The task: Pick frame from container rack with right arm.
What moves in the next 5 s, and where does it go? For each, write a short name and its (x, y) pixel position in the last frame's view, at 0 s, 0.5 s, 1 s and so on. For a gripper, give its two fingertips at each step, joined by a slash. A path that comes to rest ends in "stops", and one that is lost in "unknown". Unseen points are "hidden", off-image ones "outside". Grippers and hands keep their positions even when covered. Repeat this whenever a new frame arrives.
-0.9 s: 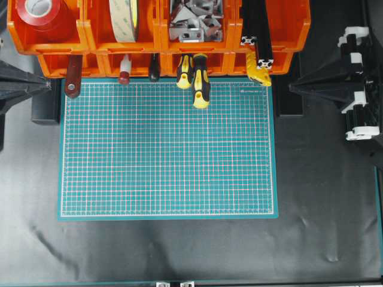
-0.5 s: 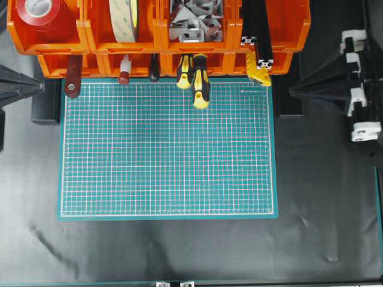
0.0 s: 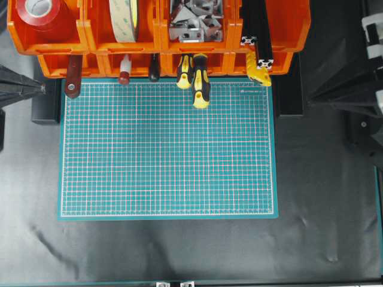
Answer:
black aluminum extrusion frame: (261, 31) (261, 31) (261, 31) (261, 31) (261, 31) (261, 31) (263, 29) (281, 43) (239, 119) (198, 186) (176, 151)
robot's left gripper: (33, 76)/(33, 82) (36, 81)/(35, 86) (45, 90)/(44, 95) (47, 91)/(46, 95) (47, 91)/(46, 95) (45, 91)/(44, 96) (44, 90)/(43, 95) (41, 89)/(40, 94) (33, 86)/(32, 91) (19, 80)/(17, 86) (2, 73)/(1, 79)
robot's right gripper: (312, 102)/(310, 94) (292, 88)/(293, 79) (294, 90)/(298, 61) (267, 99)/(273, 59) (252, 85)/(256, 49) (252, 77)/(257, 41) (260, 70)/(263, 55) (275, 99)/(281, 86) (234, 202)/(232, 196) (220, 214)/(213, 210) (194, 171)/(185, 164)

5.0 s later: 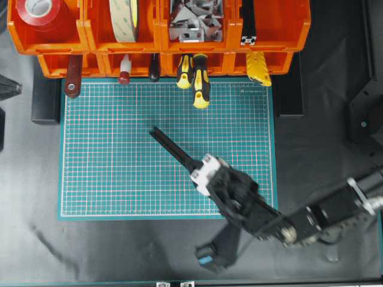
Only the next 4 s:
black aluminum extrusion frame: (177, 151) (170, 147) (172, 148) (176, 150) stops
robot's left gripper: (3, 74)/(2, 79) (1, 70)/outside (1, 70)/outside (5, 72)/(4, 77) (13, 78)/(12, 83) (9, 75)/(8, 80) (9, 76)/(8, 81) (8, 76)/(7, 81) (5, 75)/(3, 80)
robot's right gripper: (195, 173)/(187, 166) (187, 171)/(178, 164) (197, 182)/(181, 168) (211, 194)/(193, 166) (211, 198)/(209, 154) (251, 167)/(251, 117) (313, 139)/(304, 90) (328, 131)/(318, 84) (325, 130)/(317, 83)

